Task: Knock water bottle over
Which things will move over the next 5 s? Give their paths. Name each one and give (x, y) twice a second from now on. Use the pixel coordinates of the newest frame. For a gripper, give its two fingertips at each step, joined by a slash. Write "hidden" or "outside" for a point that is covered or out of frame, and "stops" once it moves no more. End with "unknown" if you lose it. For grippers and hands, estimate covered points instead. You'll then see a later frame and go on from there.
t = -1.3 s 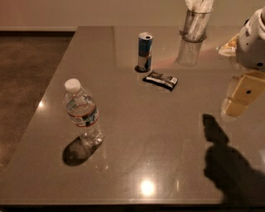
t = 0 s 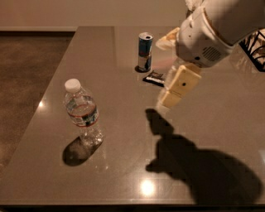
clear plastic water bottle: (84, 113) (84, 113) (84, 113) (84, 113) (84, 113) (83, 113) (83, 108) (103, 100) (120, 100) (127, 102) (126, 105)
robot gripper: (161, 109)/(157, 44) (132, 118)/(126, 52) (109, 124)/(104, 57) (95, 129)/(88, 60) (86, 132)/(80, 70) (78, 127)/(77, 84) (75, 117)/(77, 88) (95, 106)/(95, 80) (113, 107)/(109, 83) (120, 112)/(115, 89) (120, 118)/(113, 94)

